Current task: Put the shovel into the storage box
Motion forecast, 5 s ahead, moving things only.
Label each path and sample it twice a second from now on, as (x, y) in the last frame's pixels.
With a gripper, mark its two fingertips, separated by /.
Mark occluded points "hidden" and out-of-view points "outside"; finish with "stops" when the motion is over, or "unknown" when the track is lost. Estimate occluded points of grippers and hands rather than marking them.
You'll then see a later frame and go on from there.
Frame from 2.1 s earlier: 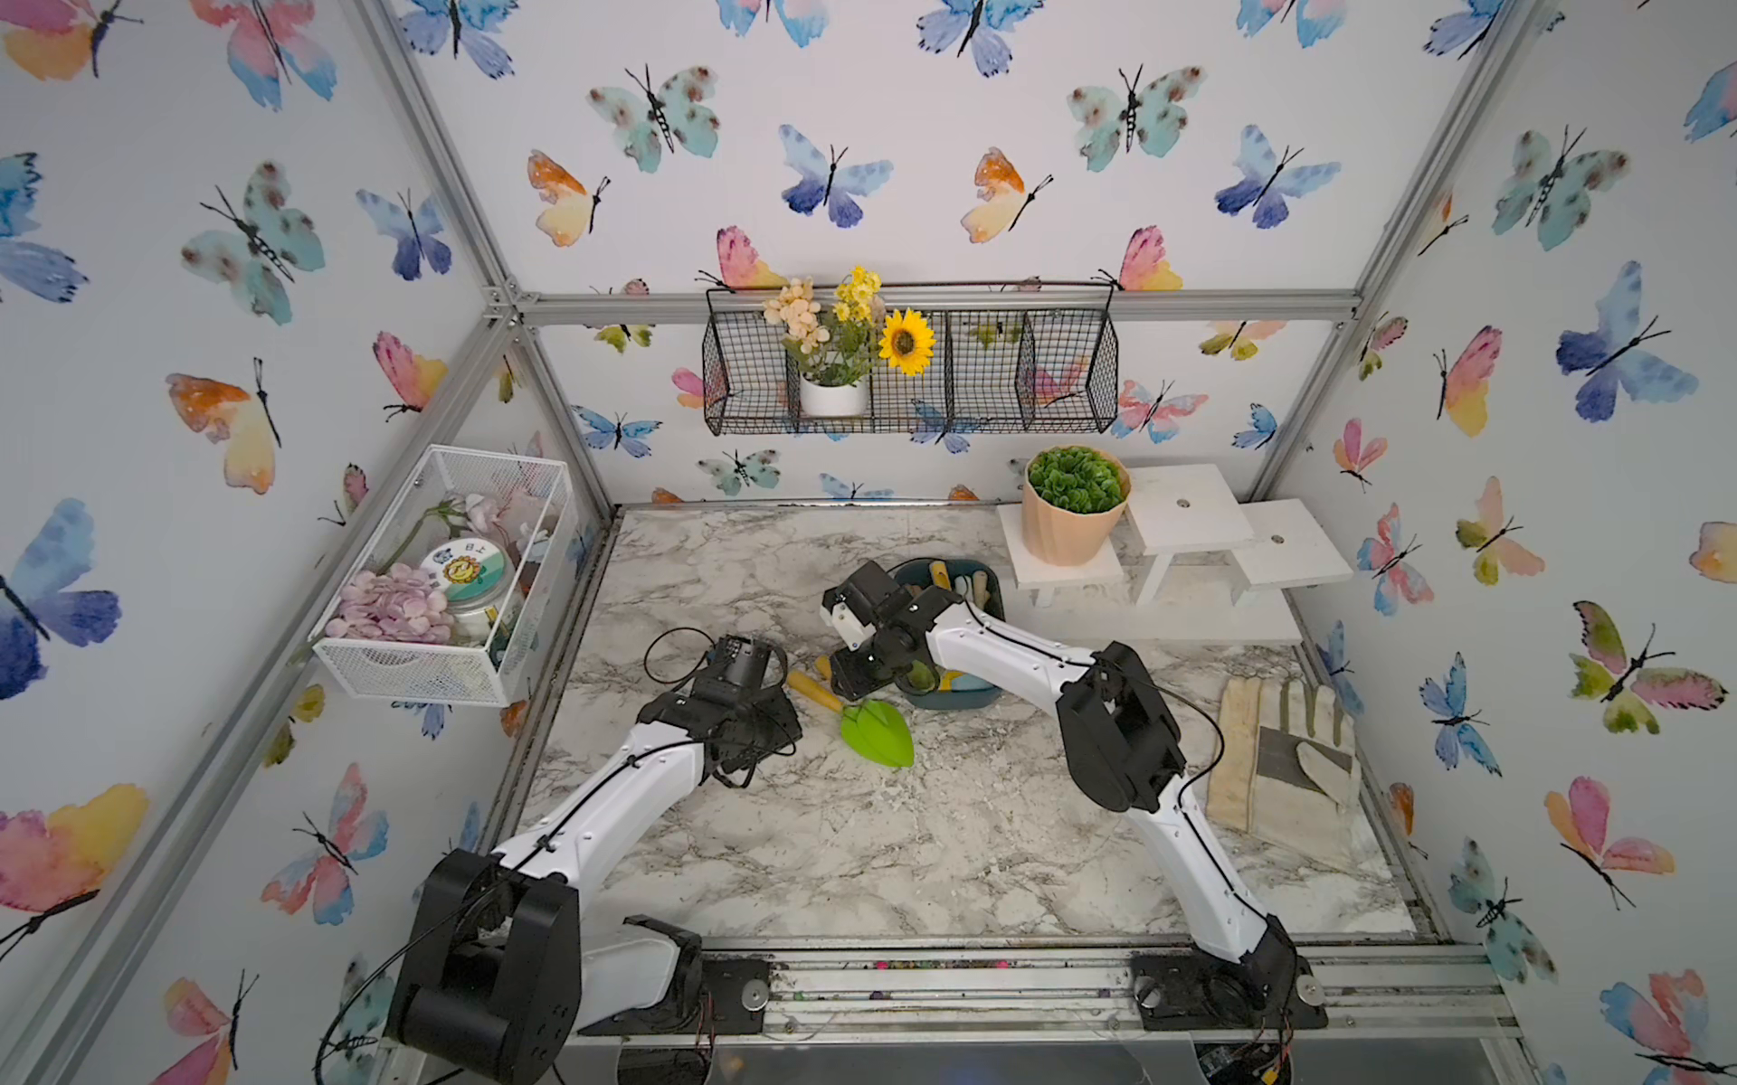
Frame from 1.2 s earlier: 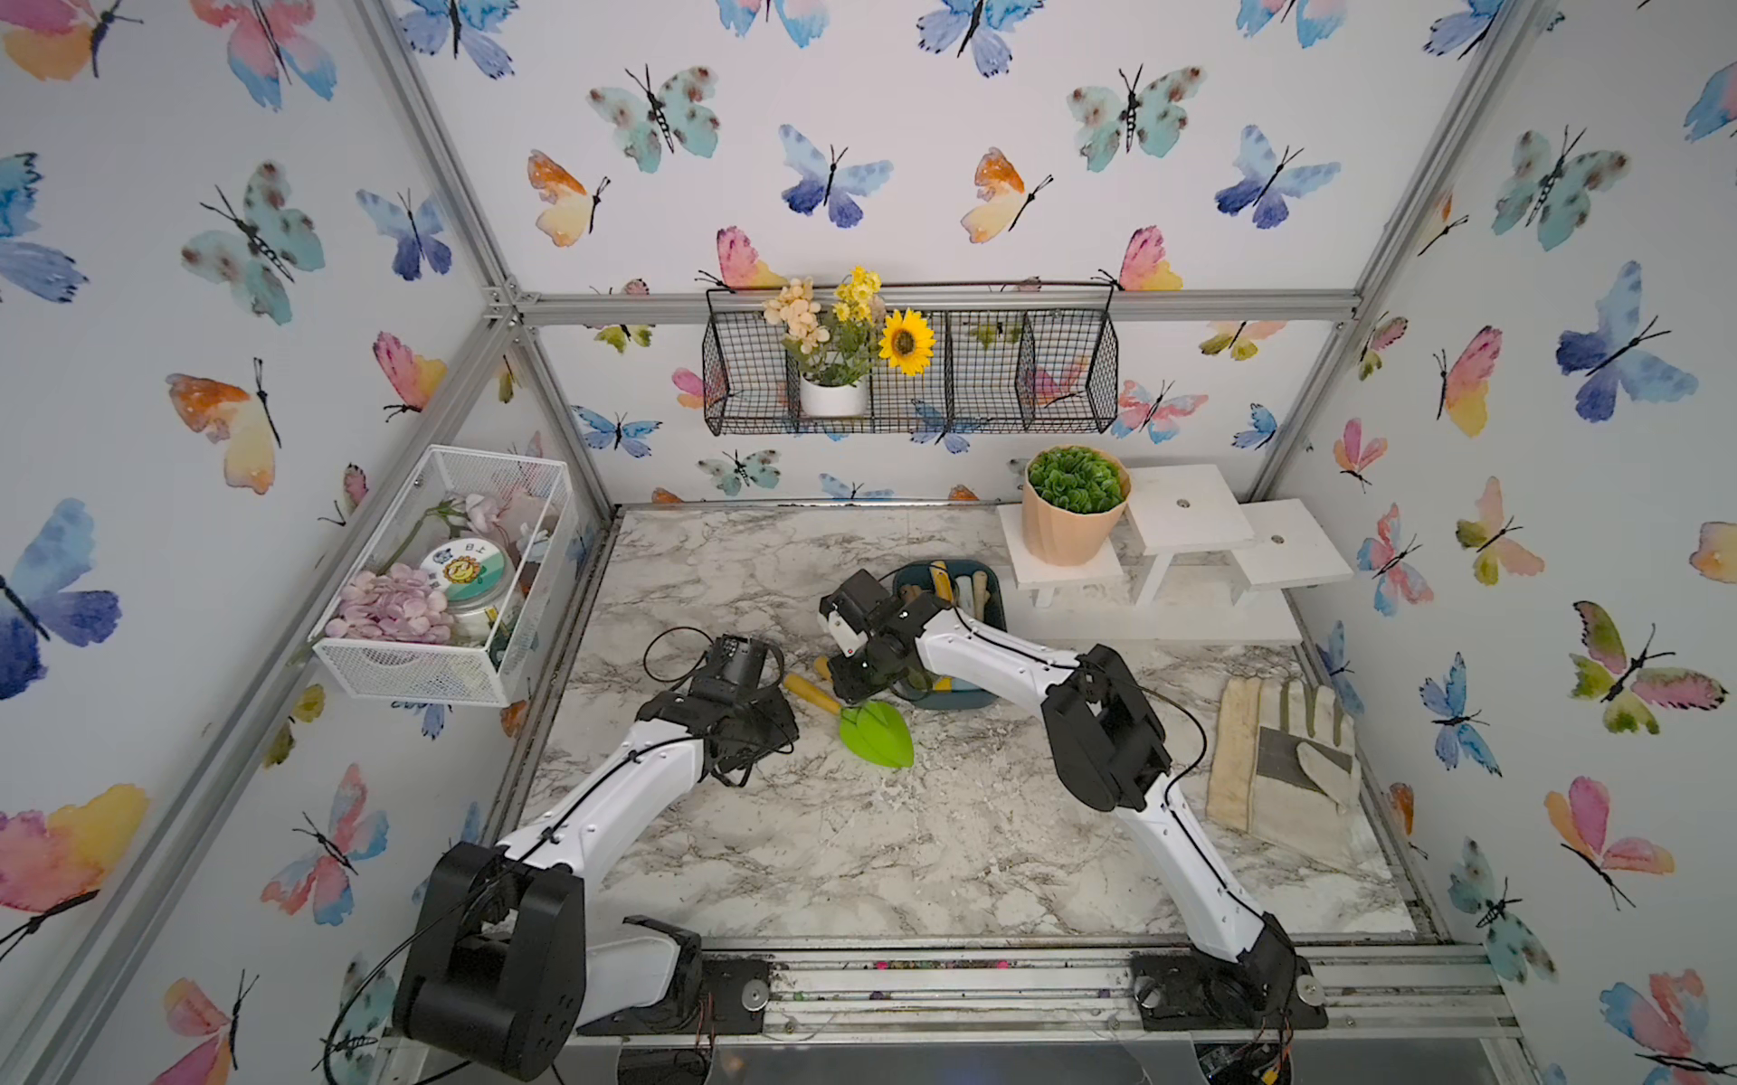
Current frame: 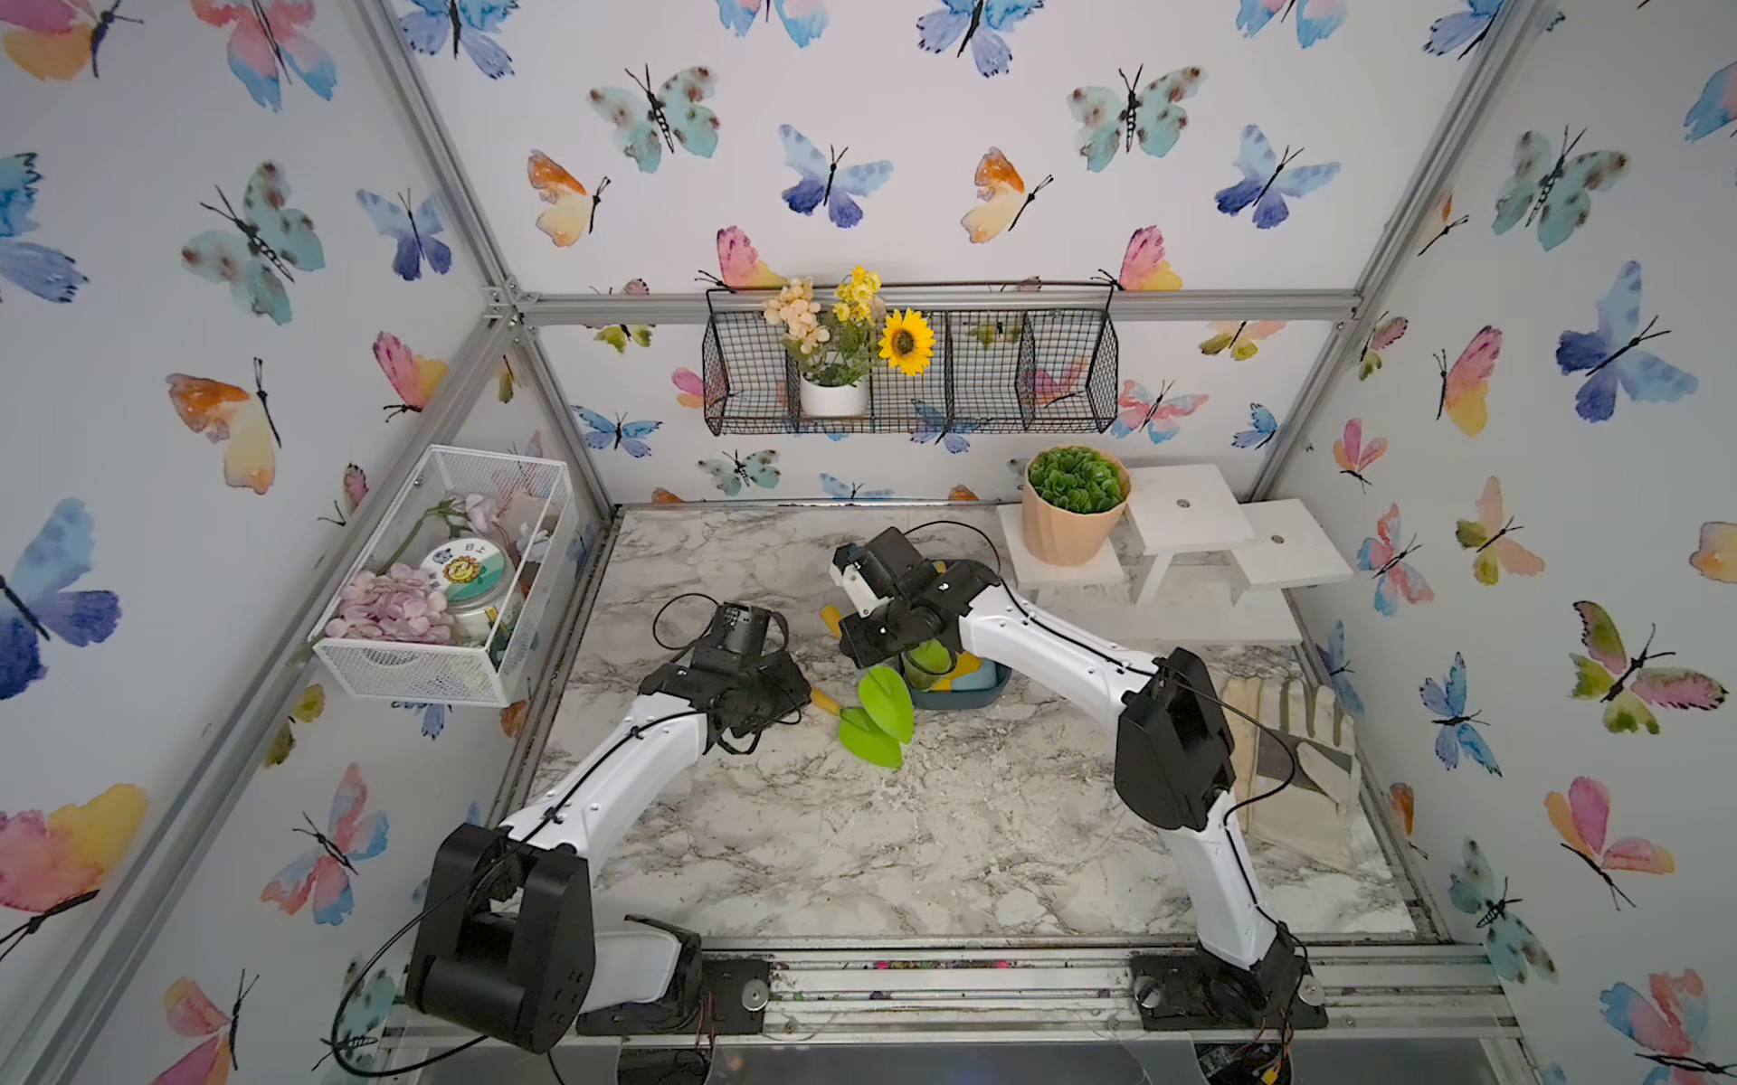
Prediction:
green shovel with yellow handle: (871, 681) (917, 654) (951, 632) (966, 627) stops
left gripper: (782, 678)/(803, 711) (798, 673)/(817, 708) (798, 673)/(817, 708) (799, 674)/(818, 708) (801, 676)/(820, 709) (801, 678)/(820, 711) (801, 678)/(817, 711) (804, 675)/(817, 709) (816, 674)/(812, 713) (827, 677)/(799, 714) (827, 687)/(798, 713)
right gripper: (847, 656)/(863, 648) (898, 629)/(915, 621) (933, 606)/(950, 600) (949, 602)/(966, 596) (953, 604)/(972, 598) (951, 595)/(977, 588) (939, 591)/(966, 583) (942, 597)/(967, 587) (959, 603)/(975, 582) (982, 633)/(988, 597) (992, 654)/(994, 612)

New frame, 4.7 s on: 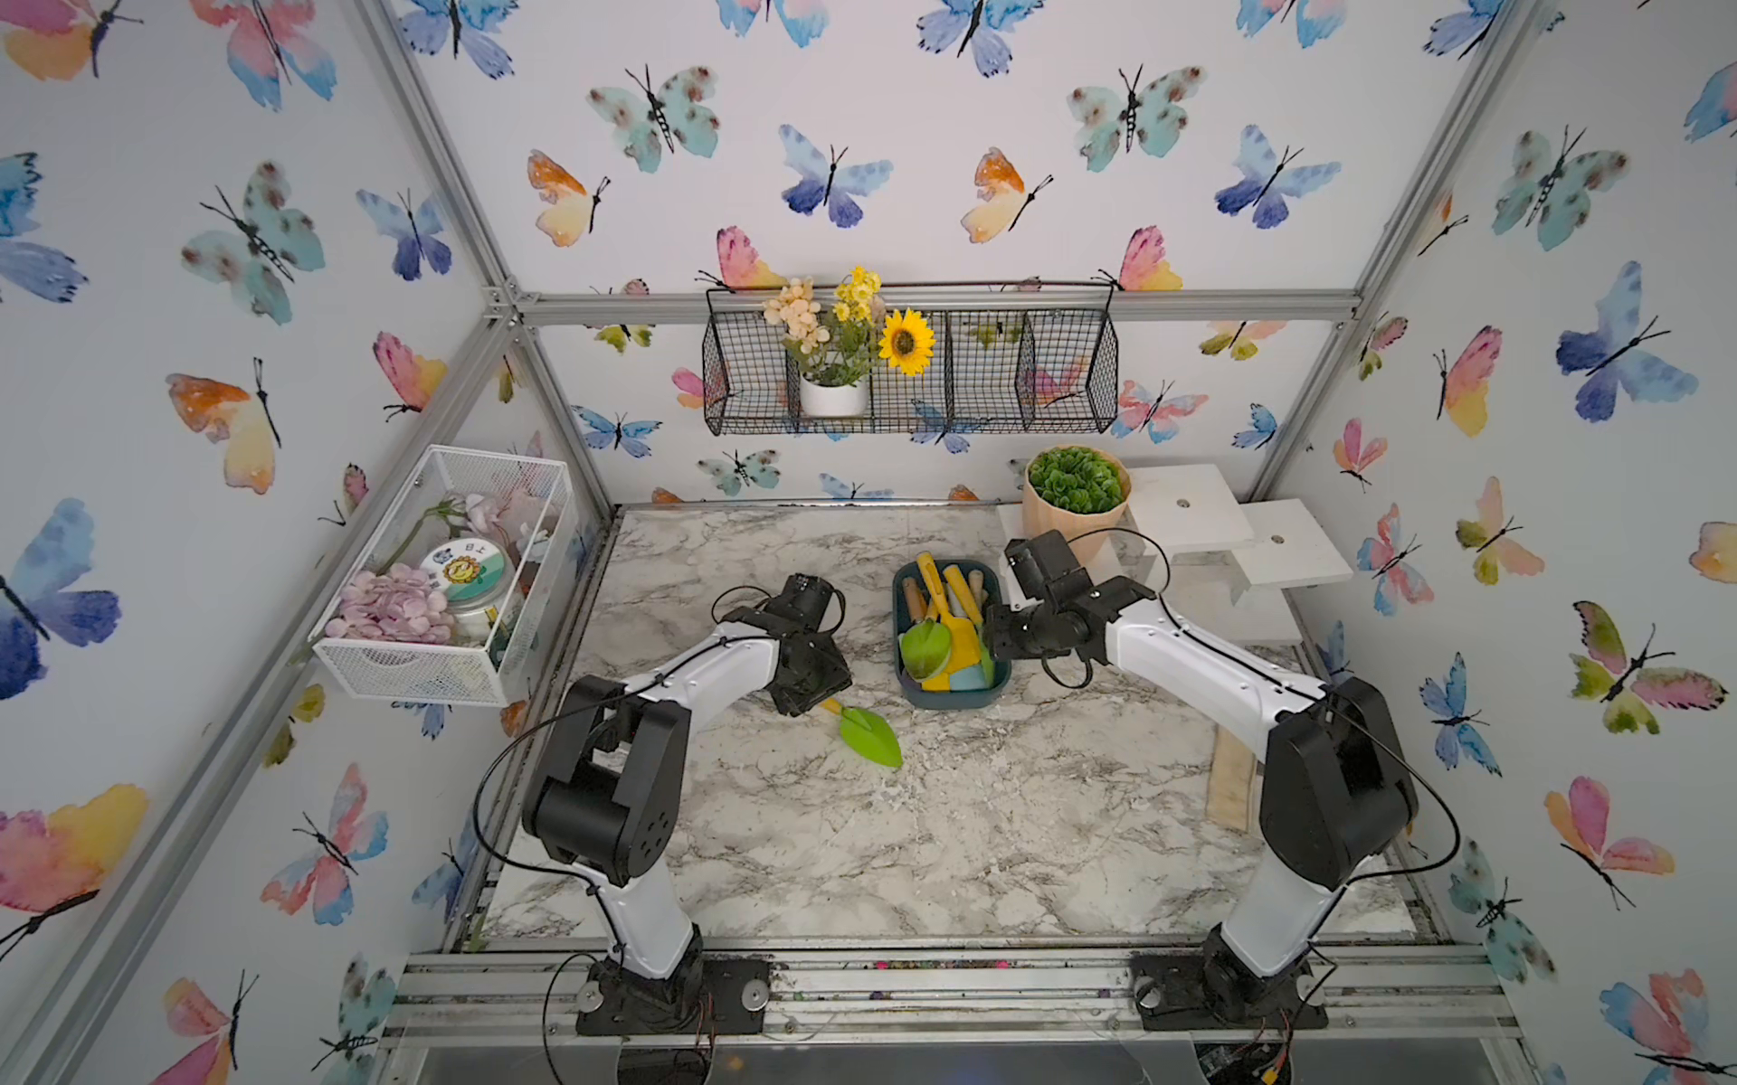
green shovel with yellow handle: (850, 722) (843, 725) (839, 718) (841, 697) (879, 635) (934, 618) (947, 627) stops
left gripper: (830, 678)/(792, 713) (825, 693)/(801, 713) (825, 694)/(810, 704) (833, 673)/(820, 681) (877, 608)/(860, 613) (934, 594)/(917, 599) (952, 601)/(935, 606) (960, 602)/(935, 610) (952, 596)/(923, 608) (925, 583)/(917, 618) (863, 578)/(874, 624)
right gripper: (991, 651)/(993, 610) (992, 656)/(995, 614) (994, 658)/(997, 614) (996, 654)/(999, 610) (1004, 662)/(1007, 618) (1012, 667)/(1015, 621) (1017, 674)/(1020, 626) (1018, 675)/(1020, 627) (1016, 673)/(1020, 627) (1010, 667)/(1012, 618) (988, 648)/(991, 599)

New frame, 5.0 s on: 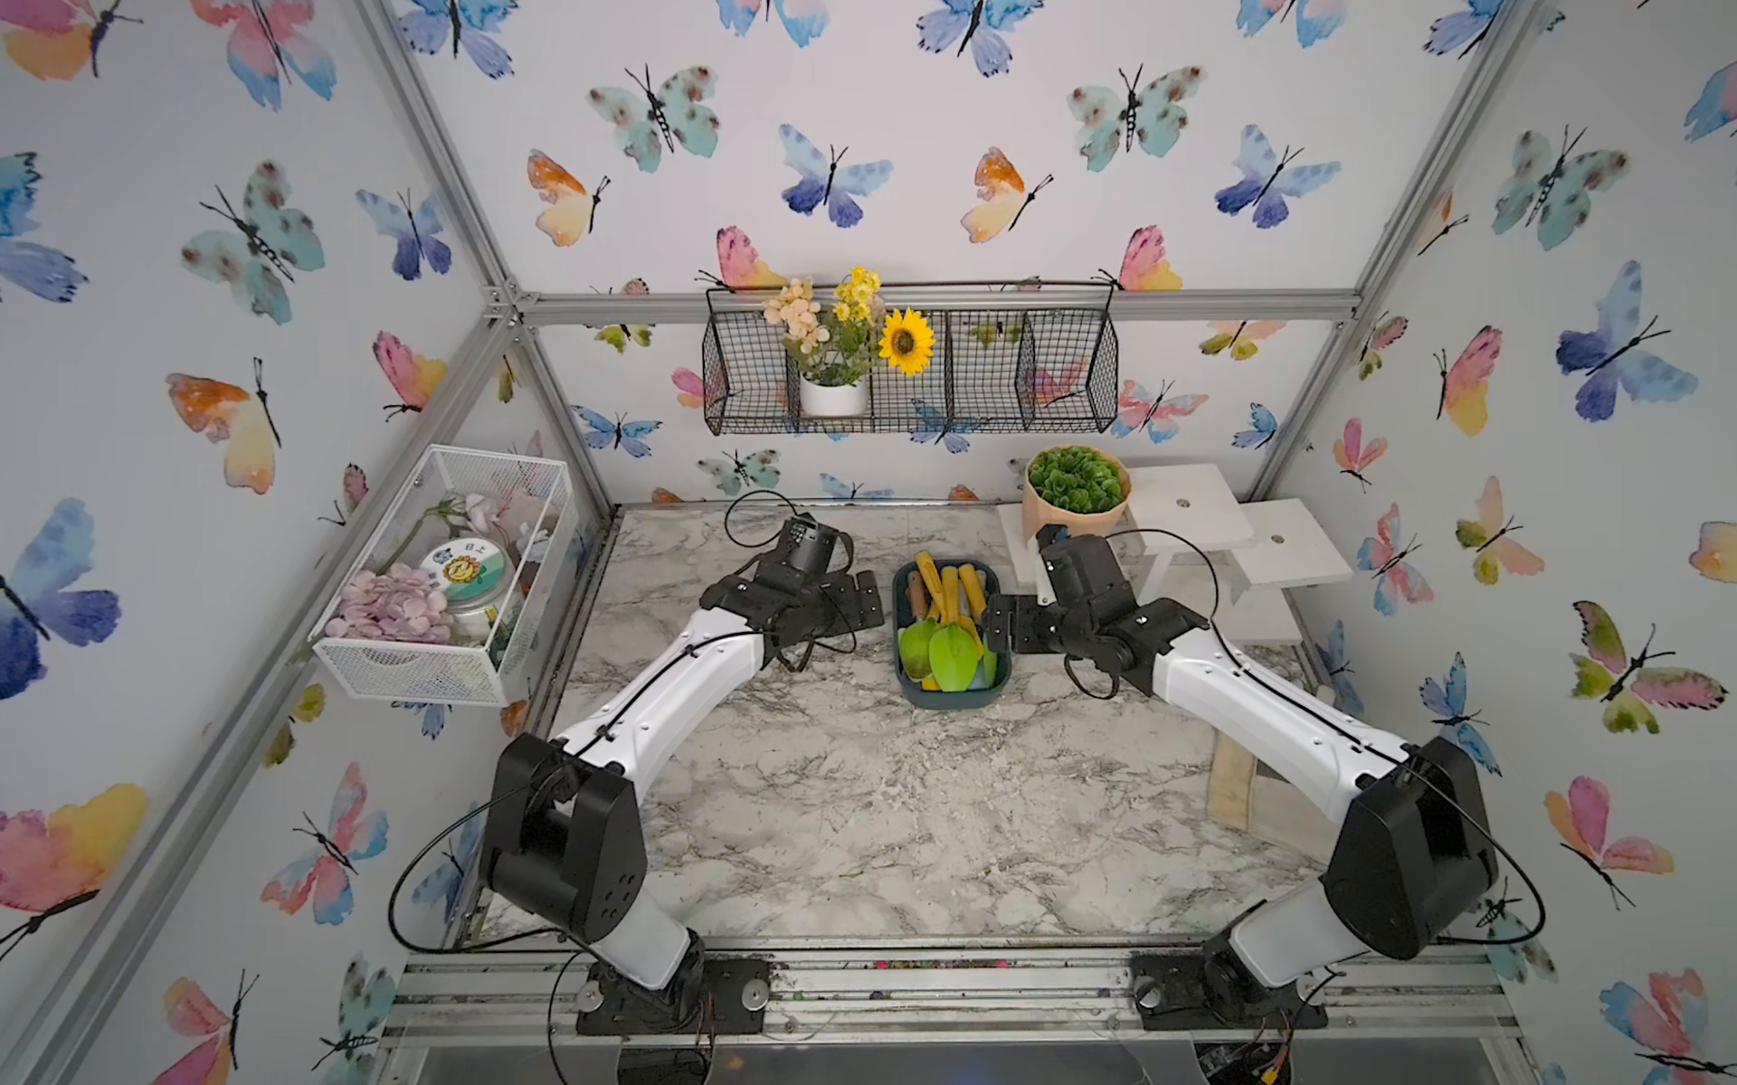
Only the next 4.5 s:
left gripper: (863, 578)/(874, 624) (782, 612)/(806, 653) (710, 644)/(747, 674) (669, 665)/(719, 674) stops
right gripper: (988, 648)/(991, 599) (1034, 640)/(1048, 596) (1087, 641)/(1117, 605) (1133, 659)/(1178, 634) (1148, 662)/(1201, 656) stops

